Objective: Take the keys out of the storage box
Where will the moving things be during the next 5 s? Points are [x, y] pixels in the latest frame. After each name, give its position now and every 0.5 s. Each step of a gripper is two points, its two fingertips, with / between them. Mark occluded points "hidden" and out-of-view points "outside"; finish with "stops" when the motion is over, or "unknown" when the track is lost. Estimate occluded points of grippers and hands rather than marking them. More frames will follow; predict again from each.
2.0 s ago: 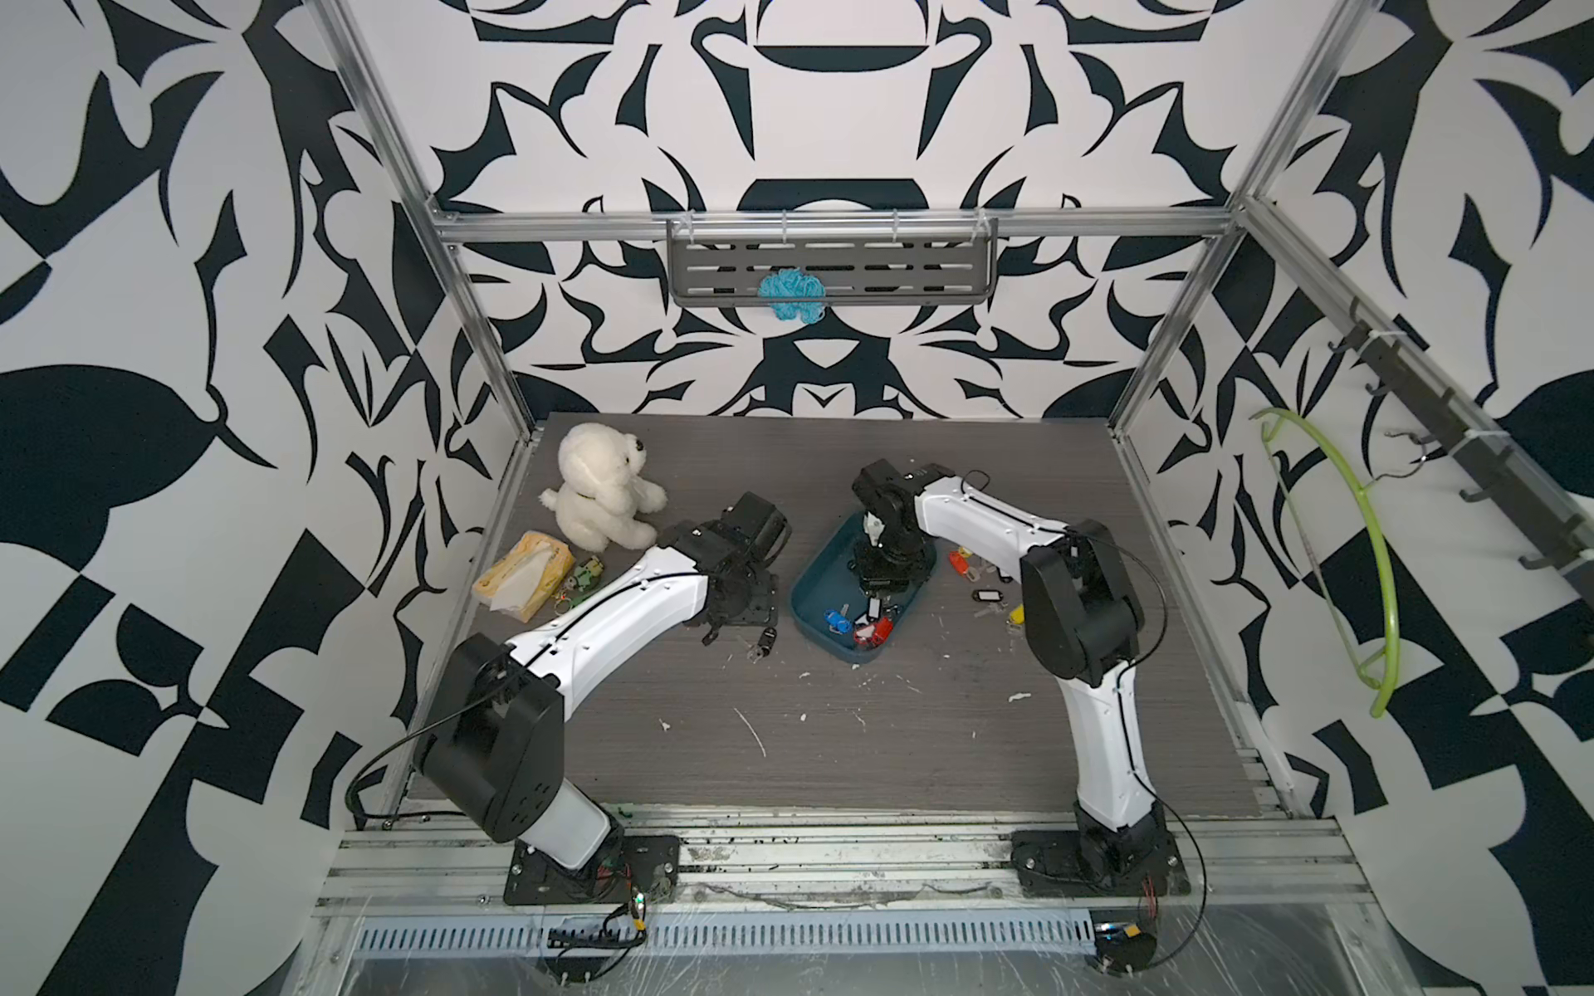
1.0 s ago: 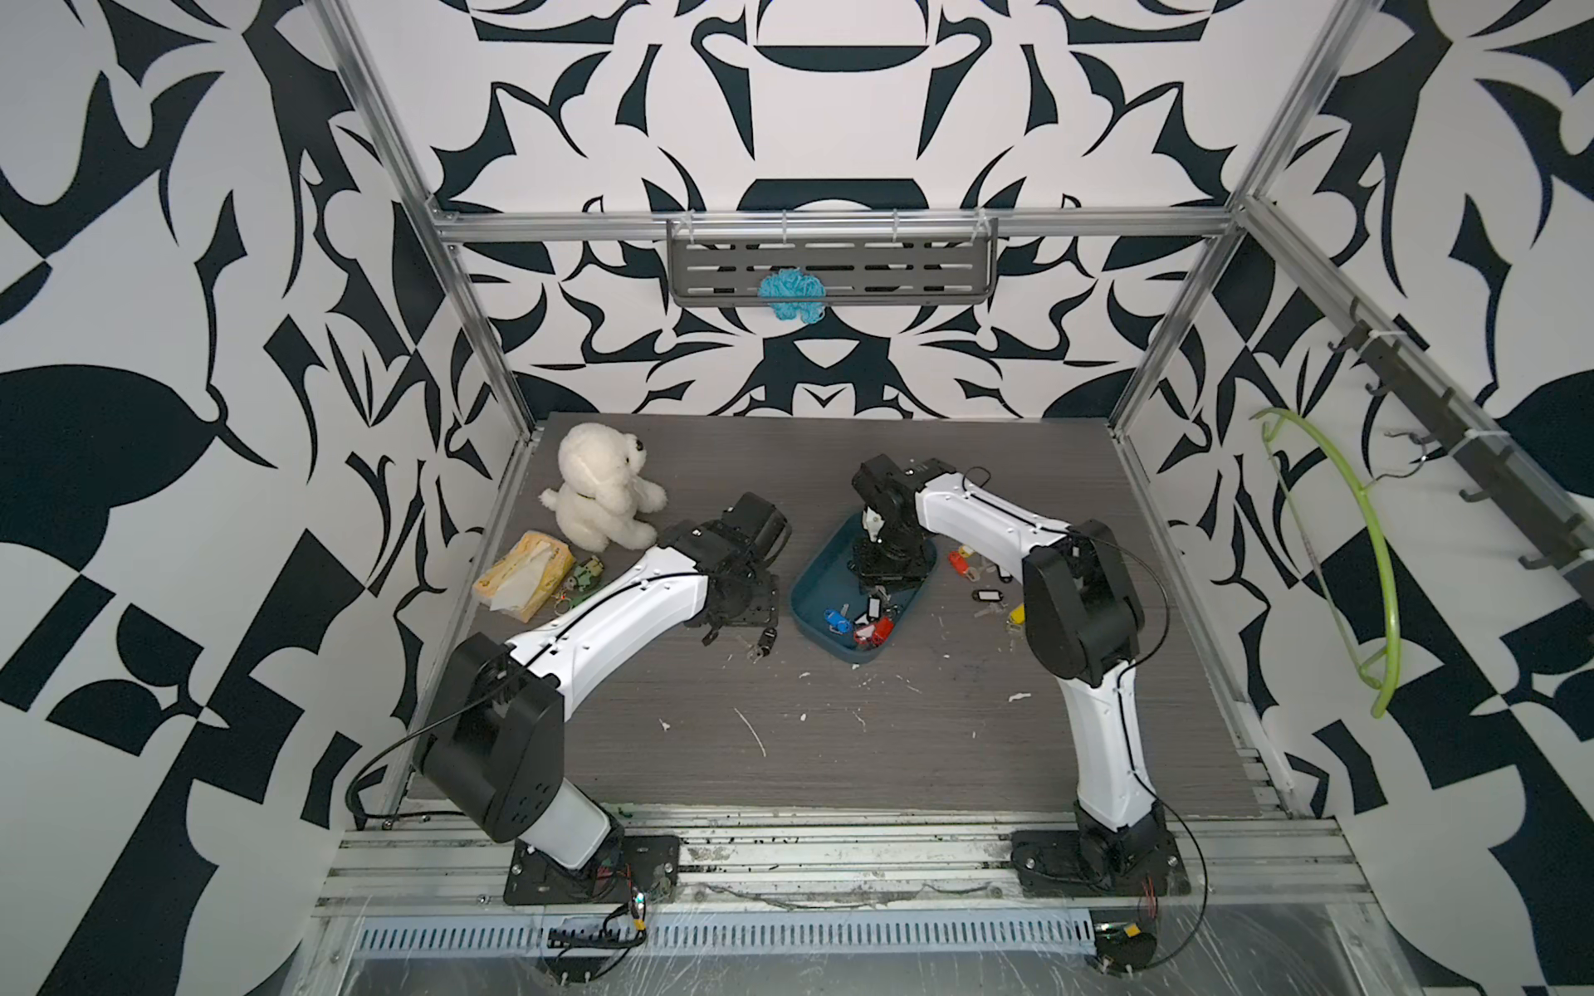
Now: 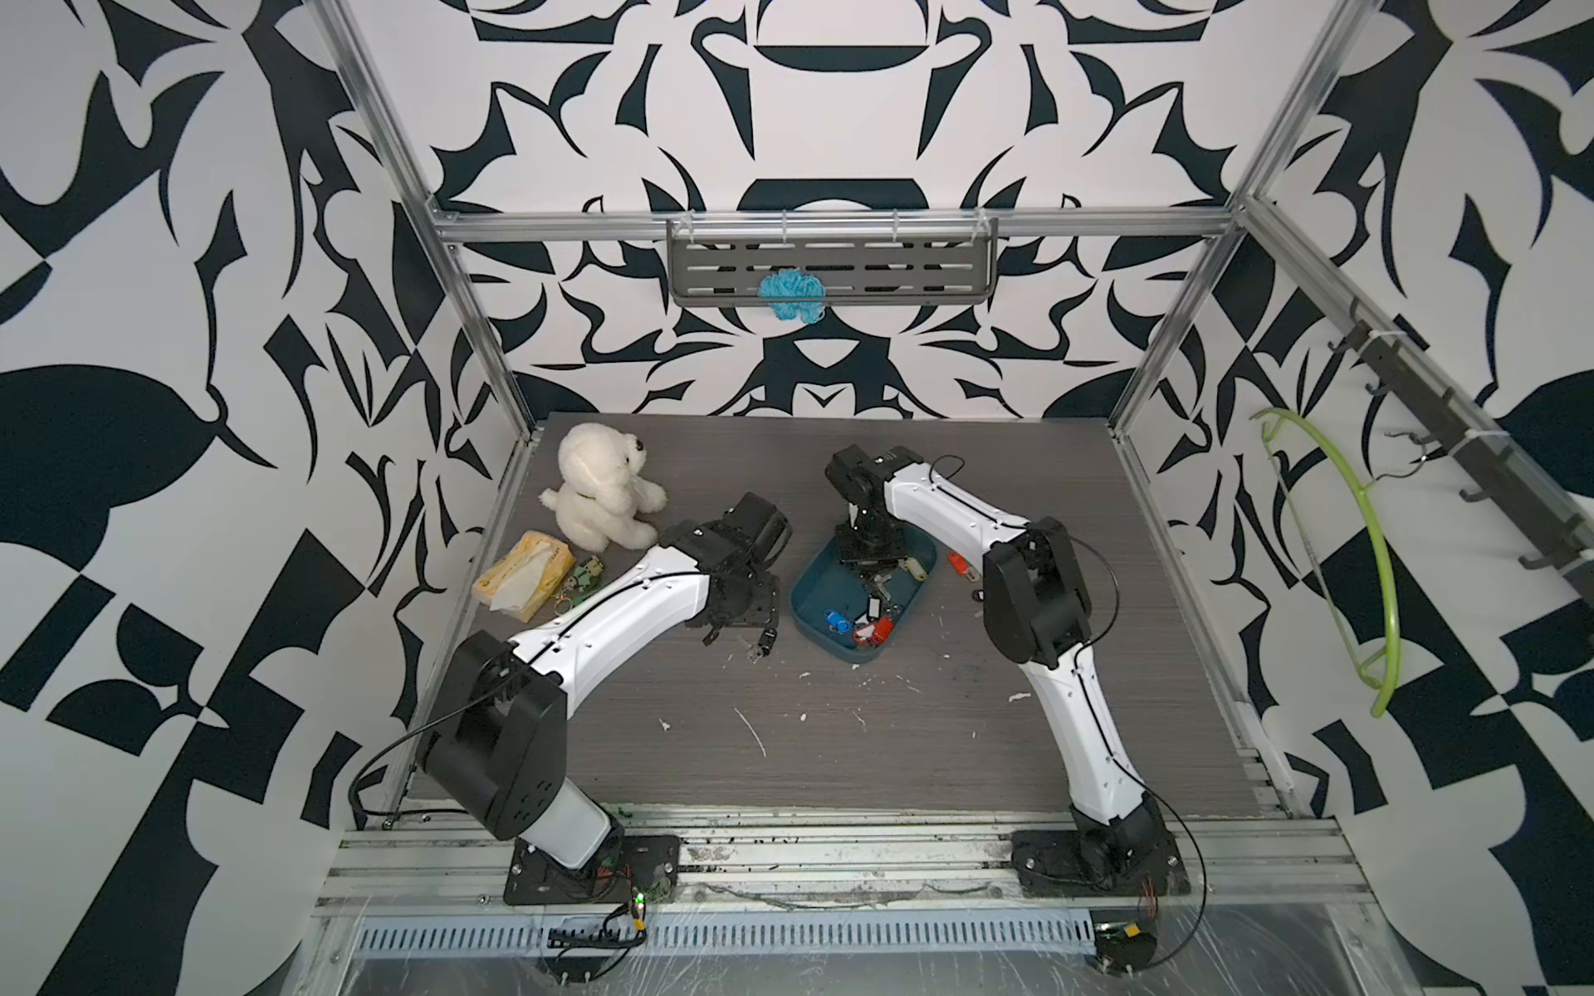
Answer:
key with black tag: [864, 570] [864, 568] [877, 553] [947, 520] stops
robot's left gripper: [712, 611]/[764, 611] [712, 612]/[763, 612] [711, 613]/[763, 613] [712, 612]/[763, 612] [712, 609]/[763, 608] [729, 580]/[794, 585] [820, 552]/[869, 568] [862, 565]/[897, 580] [871, 577]/[898, 589] [879, 590]/[893, 597] [882, 592]/[882, 593]
robot's right gripper: [851, 569]/[867, 569] [863, 570]/[863, 570] [868, 536]/[868, 536] [945, 507]/[945, 507] [957, 516]/[957, 516] [949, 513]/[975, 520] [1000, 563]/[1016, 569] [1002, 601]/[1013, 607] stops

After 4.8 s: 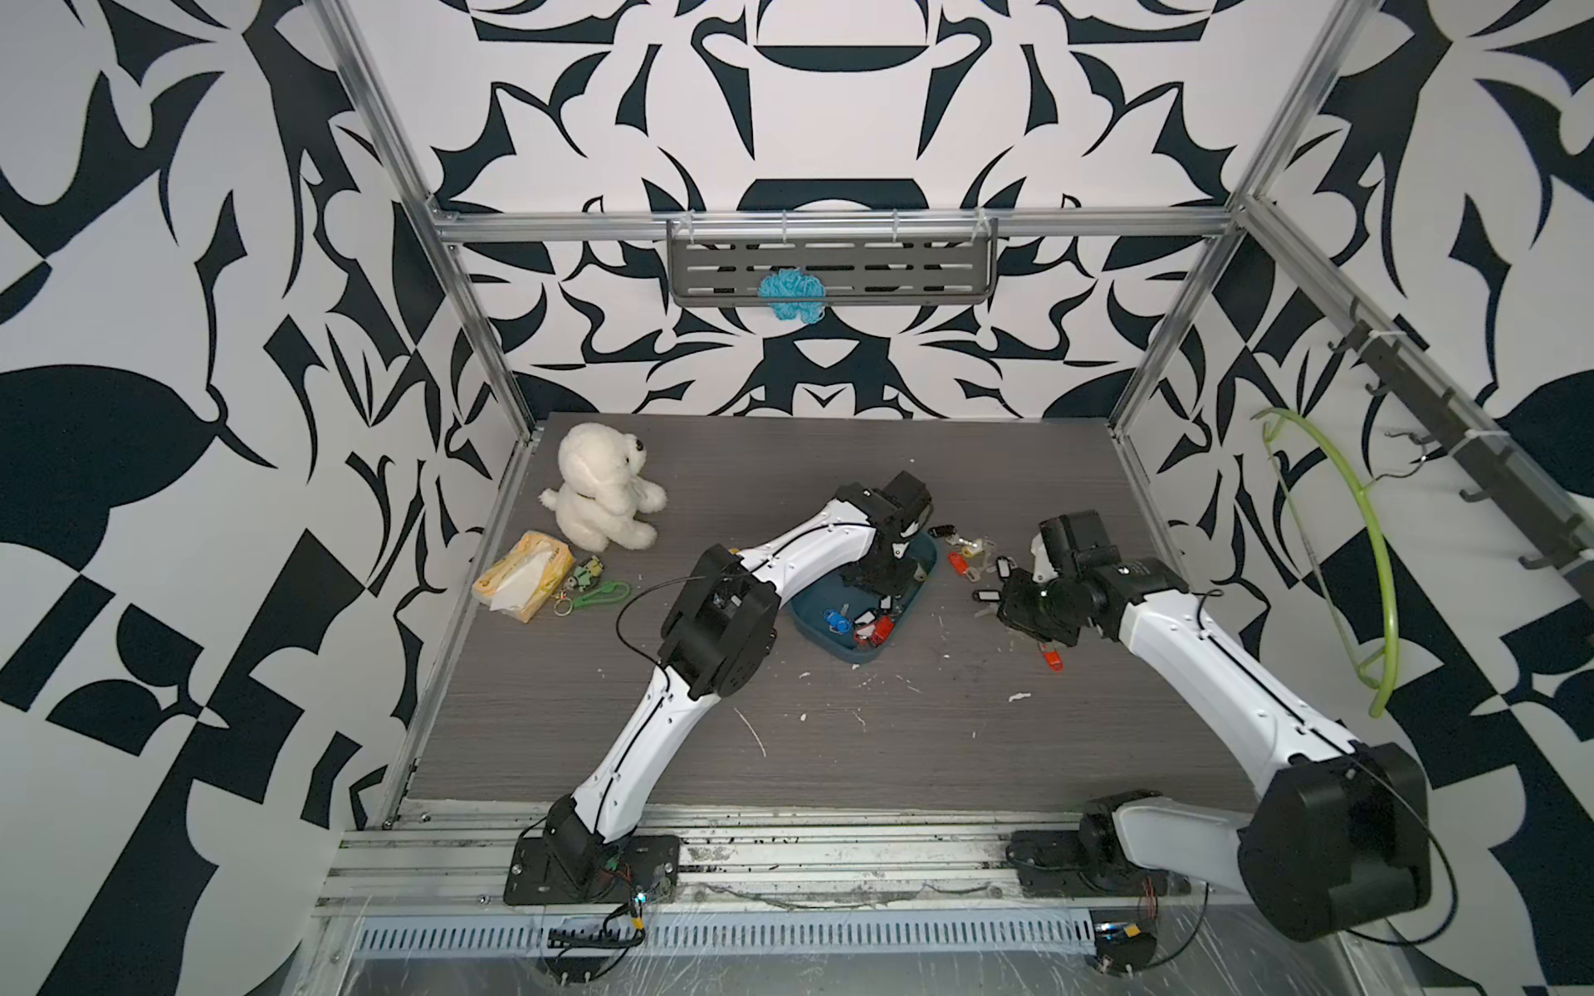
teal storage box: [864, 583] [864, 583] [864, 583] [864, 583] [864, 583] [864, 583] [864, 583] [871, 592] [868, 601] [864, 610] [863, 620]
key with black and white tag: [884, 593] [887, 580] hidden [770, 535] [773, 543] [775, 548] hidden hidden hidden hidden hidden
key with yellow tag: [912, 568] [912, 568] [912, 568] [912, 568] [912, 568] [912, 568] [912, 568] hidden hidden hidden [846, 616]
robot's left gripper: [885, 593]/[886, 594] [880, 570]/[881, 570] [791, 498]/[792, 498] [765, 525]/[766, 525] [755, 537]/[792, 539] [750, 537]/[792, 536] [790, 550]/[795, 550] [809, 593]/[810, 593] [800, 594]/[812, 593] [783, 593]/[811, 591] [780, 592]/[806, 590]
robot's right gripper: [998, 611]/[1006, 615] [999, 611]/[1005, 614] [998, 612]/[1004, 615] [994, 618]/[999, 621] [984, 620]/[1001, 629] [952, 560]/[963, 565] [845, 537]/[850, 538] [855, 579]/[881, 585] [896, 593]/[942, 602] [905, 622]/[919, 625] [918, 642]/[920, 642]

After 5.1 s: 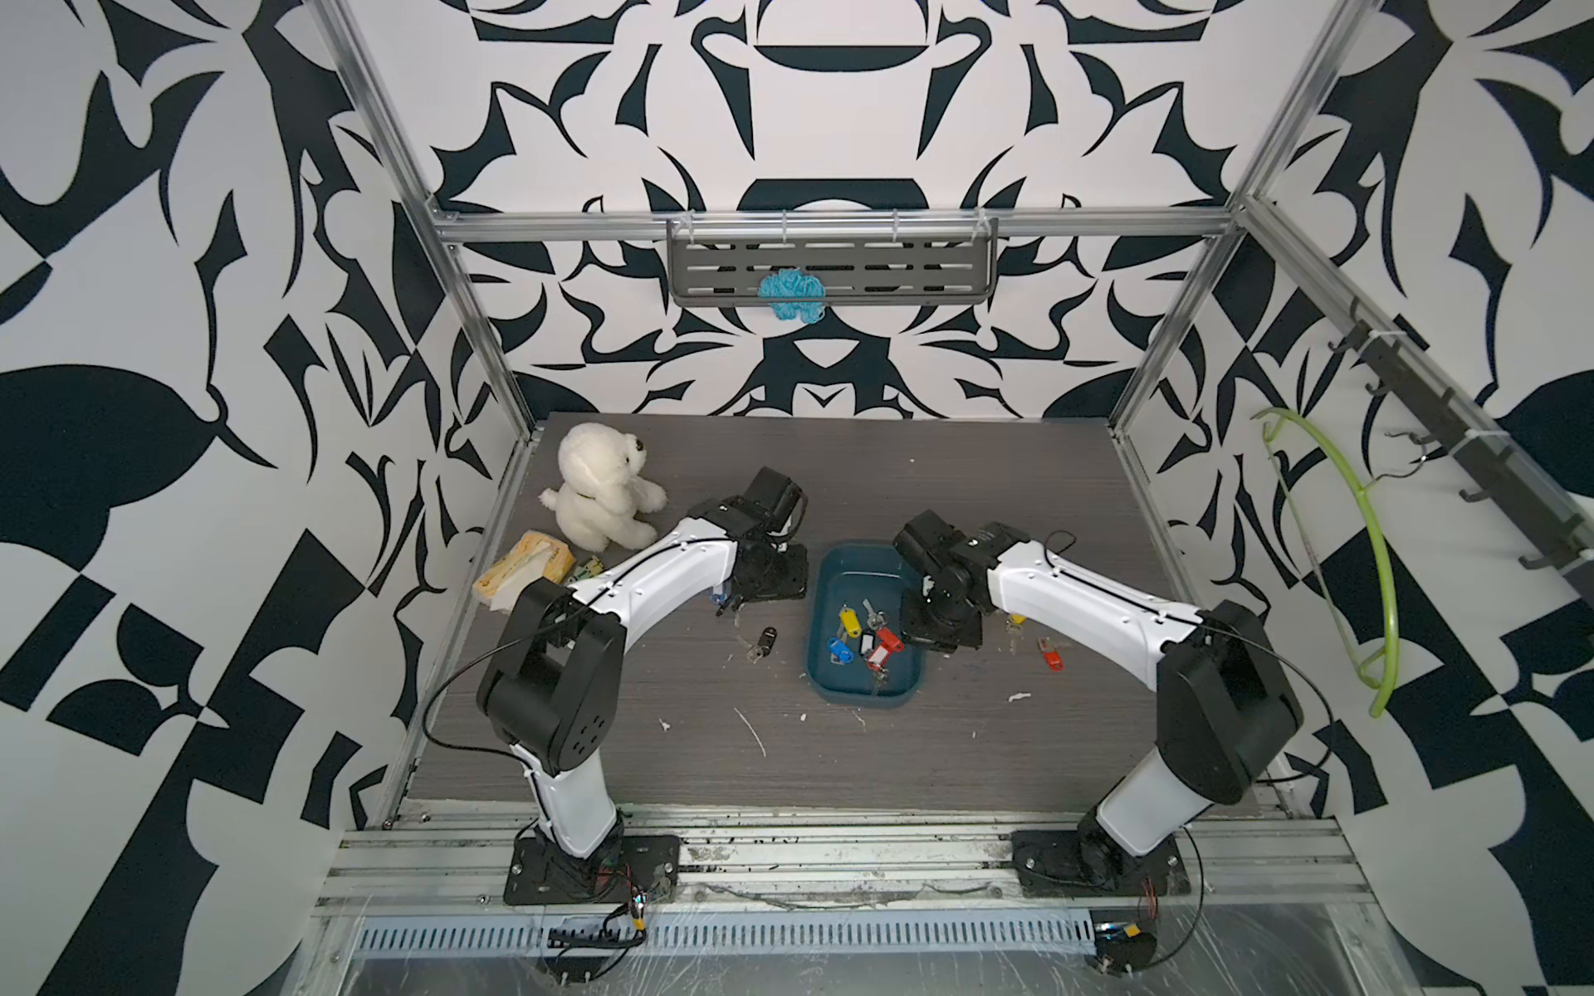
teal storage box: [864, 622] [874, 667] stops
key with red tag: [884, 635] [887, 677] stops
key with yellow tag: [849, 620] [844, 662] stops
key with black and white tag: [867, 640] [867, 690] stops
key with blue tag: [839, 647] [839, 700] stops
key with red and white tag: [879, 660] [887, 712] stops
robot's left gripper: [779, 592]/[806, 590] [772, 596]/[799, 594] [770, 594]/[799, 592] [761, 609]/[790, 607] [757, 614]/[787, 613] stops
robot's right gripper: [918, 643]/[920, 644] [918, 686]/[944, 689] [903, 627]/[929, 631] [847, 646]/[874, 649] [851, 639]/[876, 642] [864, 646]/[892, 650] [863, 648]/[889, 653] [868, 651]/[886, 655] [878, 653]/[878, 653] [878, 630]/[887, 632] [867, 649]/[893, 653]

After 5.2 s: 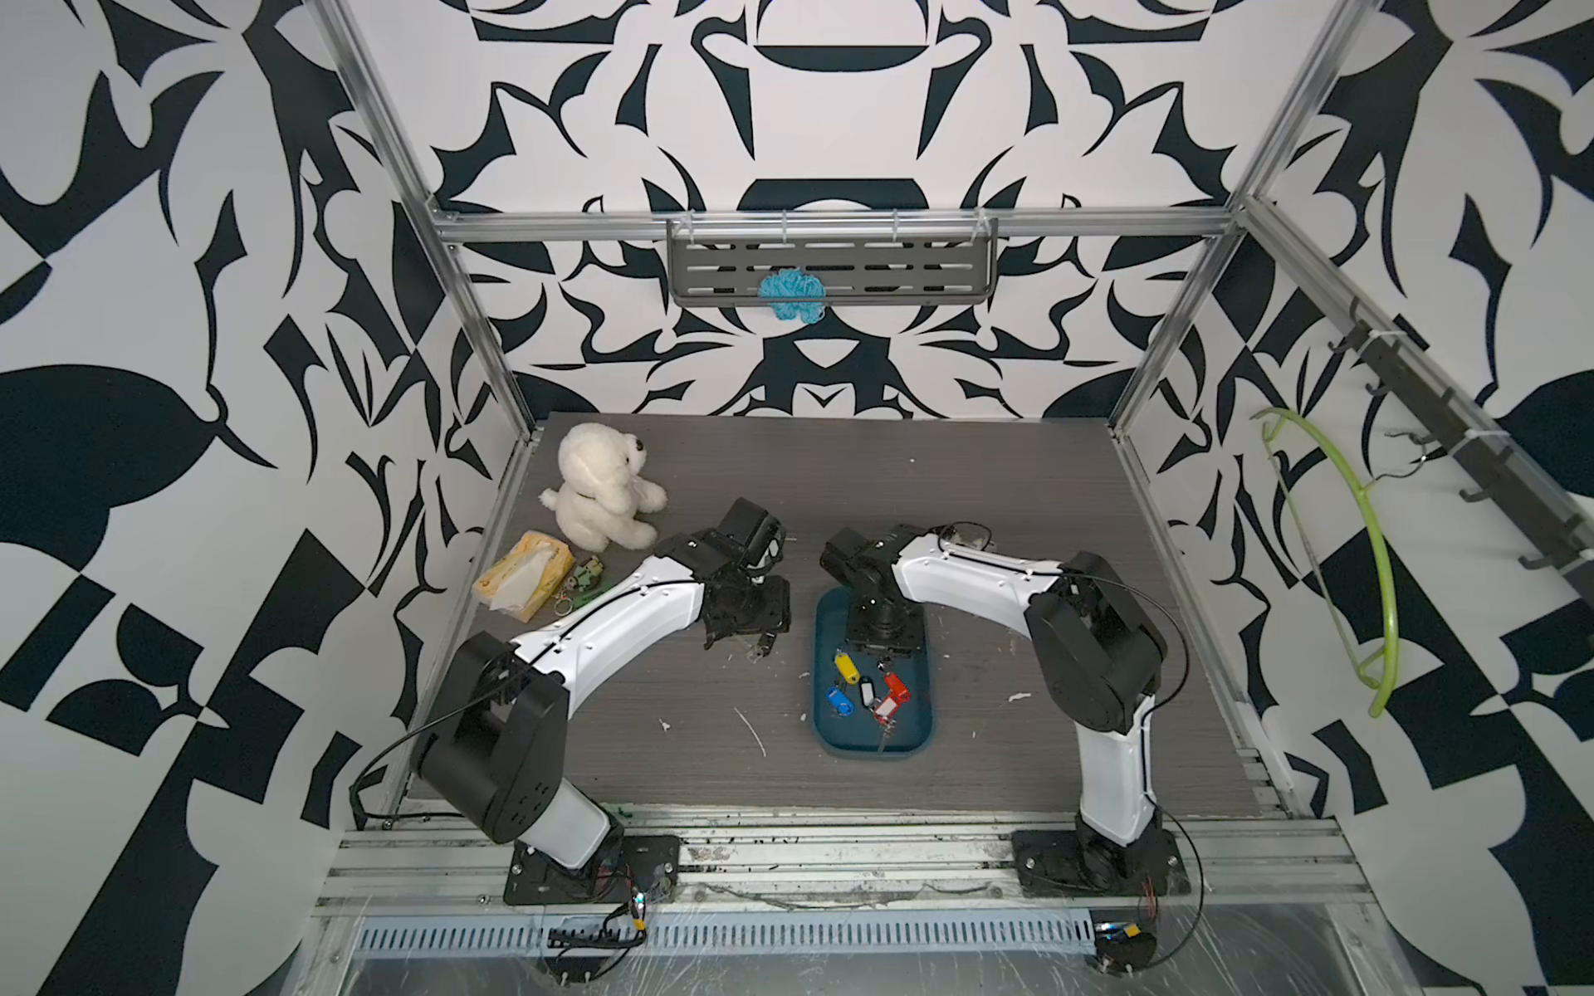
key with red tag: [892, 677] [892, 657] [892, 634] [886, 638] [876, 624] [882, 630] [886, 641] [887, 645] [887, 645] [887, 639] hidden
robot's right gripper: [869, 650]/[890, 653] [881, 649]/[881, 649] [882, 624]/[882, 624] [871, 621]/[871, 621] [868, 608]/[868, 608] [861, 625]/[861, 625] [879, 626]/[880, 626] [875, 638]/[901, 646] [877, 646]/[889, 650] [881, 636]/[881, 636] [892, 601]/[892, 601]

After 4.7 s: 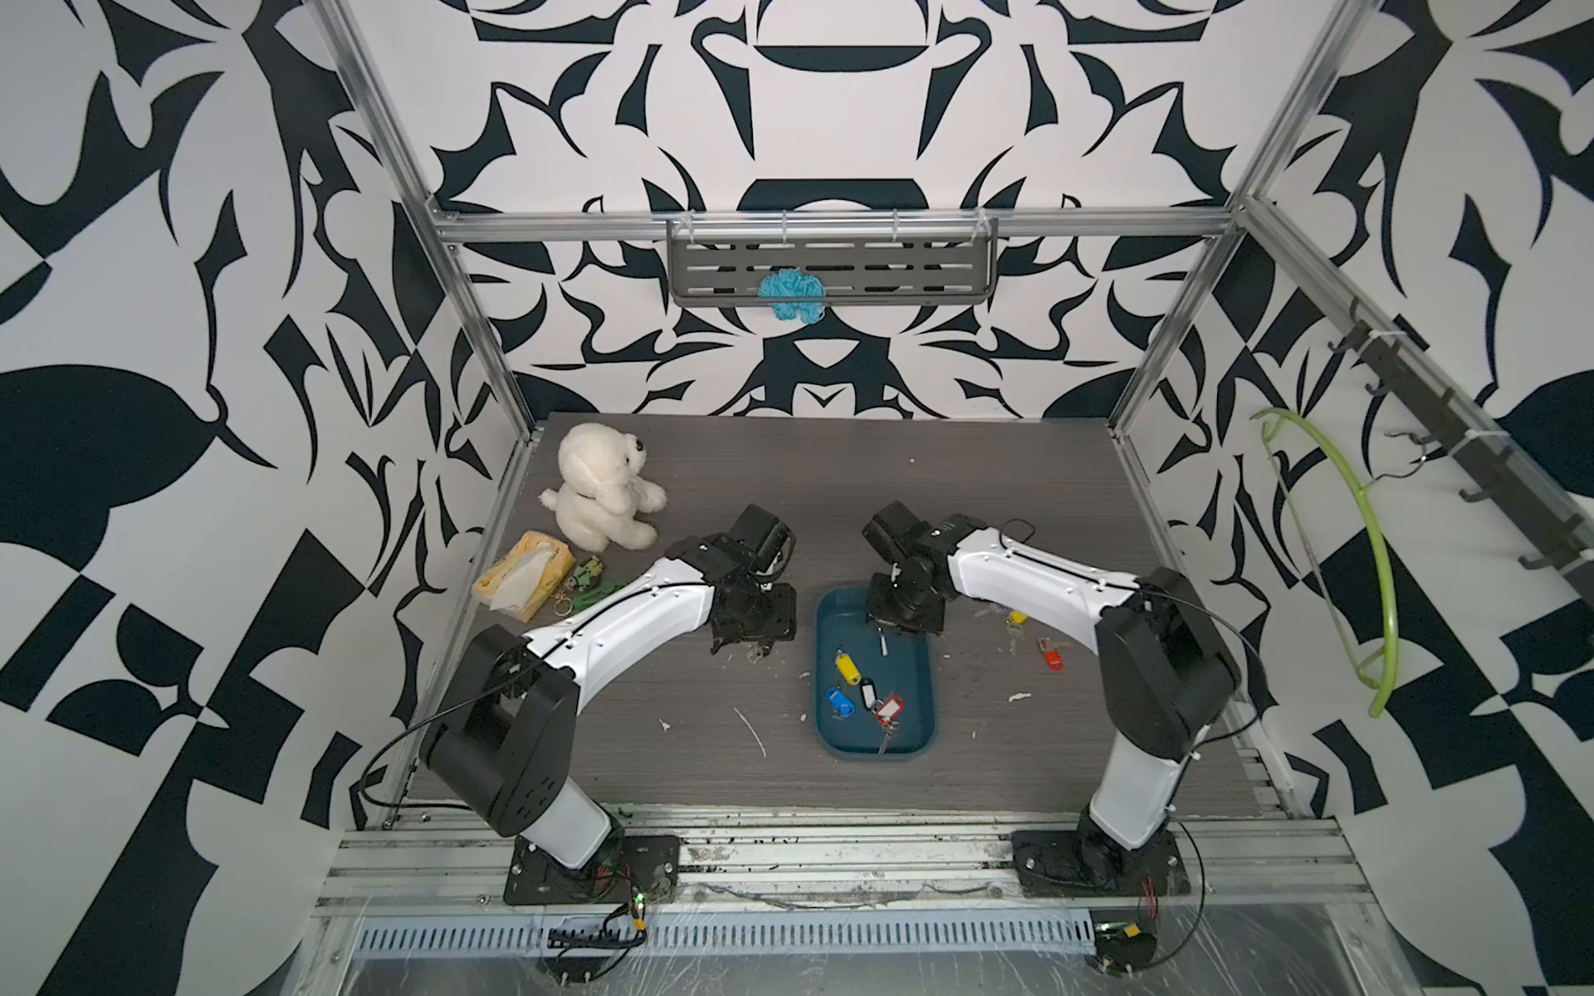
key with red tag: [884, 635] hidden hidden [979, 675] stops
key with yellow tag: [844, 662] [844, 662] [844, 662] [844, 662] [844, 662] [844, 662] [844, 662] [843, 665] [842, 662] [822, 650] [772, 650]
robot's left gripper: [761, 631]/[795, 629] [762, 632]/[796, 630] [764, 633]/[799, 632] [775, 623]/[815, 624] [830, 625]/[870, 635] [844, 636]/[875, 642] [836, 648]/[861, 652] [838, 650]/[854, 652] [844, 652]/[846, 653] [836, 598]/[837, 598] [729, 630]/[730, 630]
robot's right gripper: [885, 627]/[885, 627] [909, 590]/[909, 590] [988, 633]/[988, 633] [970, 640]/[999, 654] [998, 618]/[1011, 625] [993, 638]/[1006, 644] [990, 646]/[1002, 652] [989, 654]/[1000, 659] [990, 654]/[1000, 659] [987, 654]/[995, 658] [933, 654]/[952, 659]

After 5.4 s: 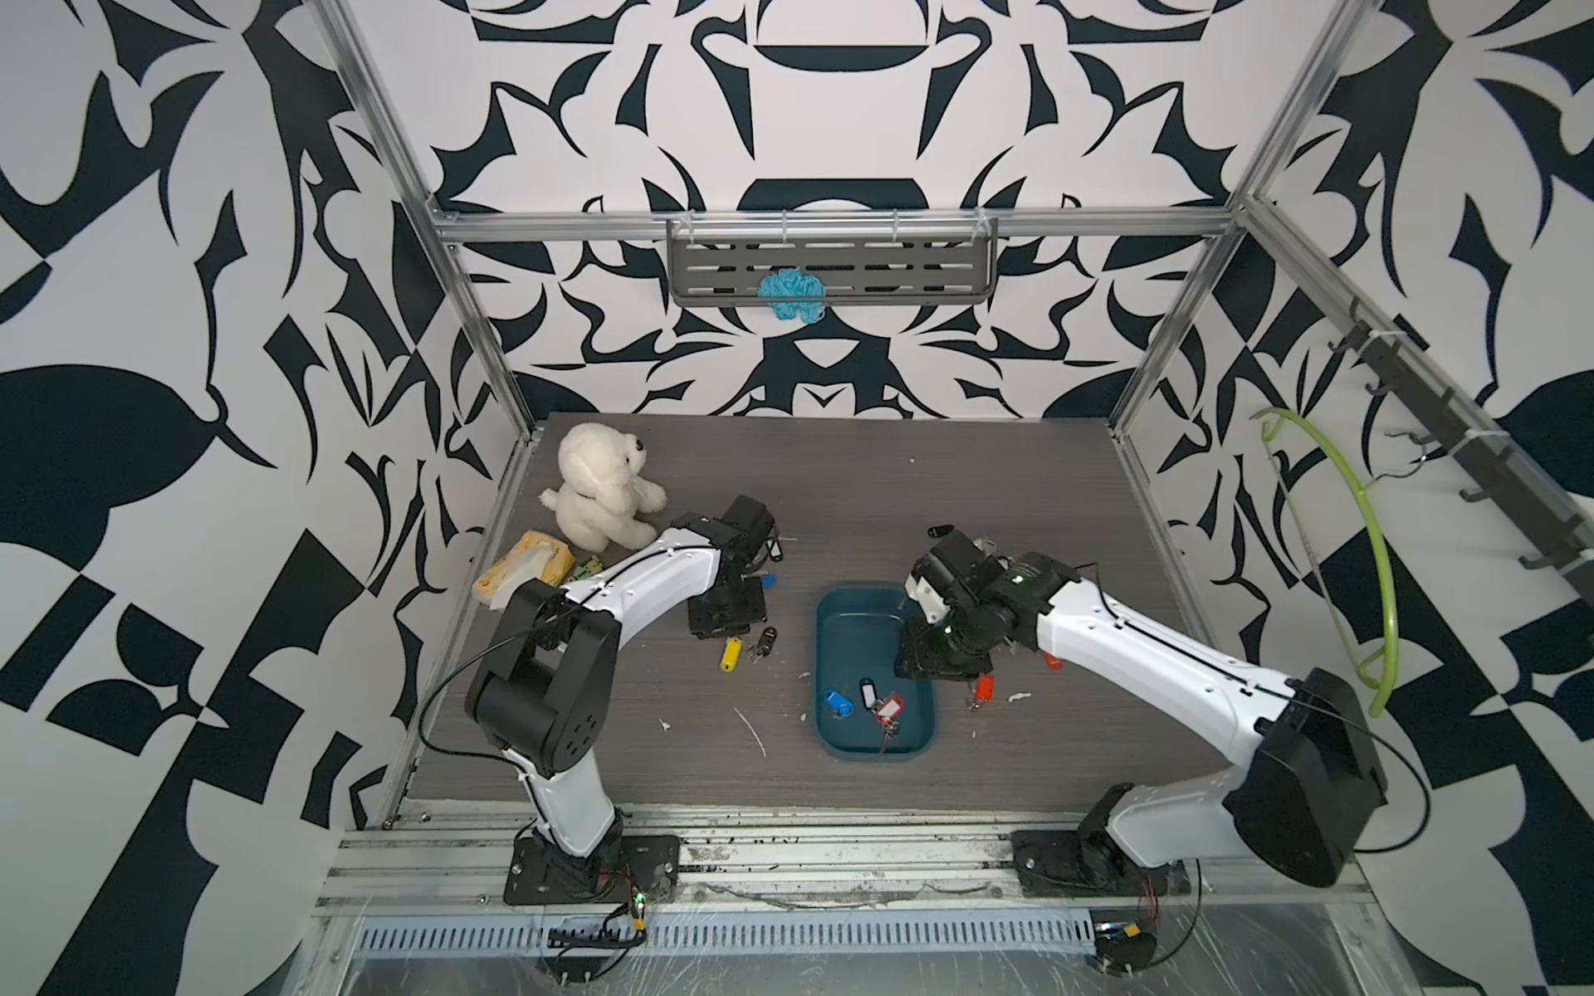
key with black and white tag: [867, 690] [867, 690] [867, 690] [867, 690] [867, 690] [867, 690] [866, 691] [865, 695] [866, 687] [917, 663] [996, 635]
robot's left gripper: [733, 632]/[737, 632] [706, 645]/[757, 634] [715, 604]/[767, 592] [720, 617]/[770, 605] [727, 622]/[777, 612] [729, 627]/[779, 619] [729, 630]/[779, 623] [728, 632]/[778, 626] [731, 633]/[781, 628] [735, 635]/[785, 631] [782, 621]/[834, 628]
robot's right gripper: [895, 669]/[920, 671] [876, 675]/[904, 674] [867, 689]/[891, 684] [857, 701]/[881, 698] [859, 705]/[882, 712] [857, 701]/[877, 710] [861, 701]/[877, 709] [873, 702]/[873, 702] [870, 680]/[870, 680] [901, 640]/[901, 640] [1033, 665]/[1033, 665]

